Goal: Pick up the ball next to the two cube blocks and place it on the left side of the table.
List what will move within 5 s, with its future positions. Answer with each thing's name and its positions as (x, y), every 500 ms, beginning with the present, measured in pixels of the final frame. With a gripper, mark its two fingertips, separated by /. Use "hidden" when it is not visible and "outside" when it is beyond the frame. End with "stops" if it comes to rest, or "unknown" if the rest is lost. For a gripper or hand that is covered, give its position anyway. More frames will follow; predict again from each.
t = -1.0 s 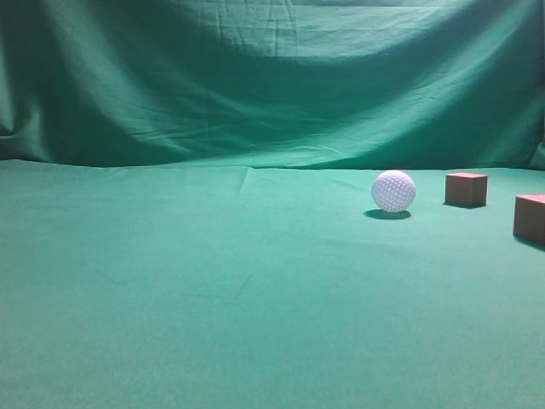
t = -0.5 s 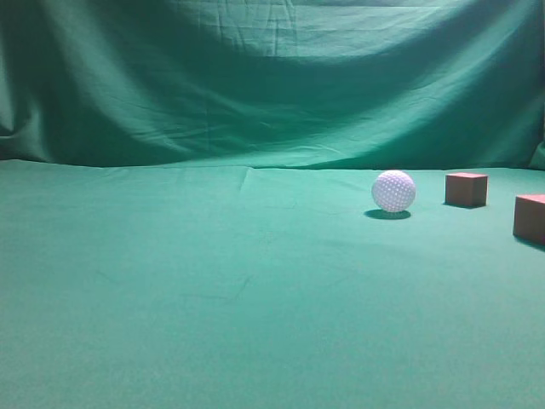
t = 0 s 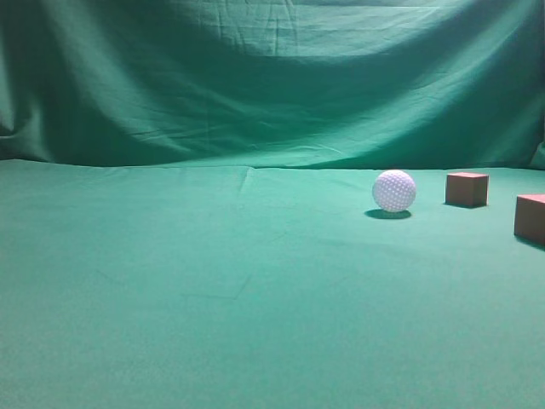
white golf ball: (393, 191) (393, 191) (393, 191) (393, 191) (393, 191) (363, 166) (252, 77) (136, 59) (12, 168) (8, 183) (13, 185)
black robot gripper: outside outside outside outside (365, 152)/(436, 153) (319, 171)/(390, 171) (222, 77)/(273, 84) (120, 54)/(151, 65) (9, 155)/(19, 168) outside outside

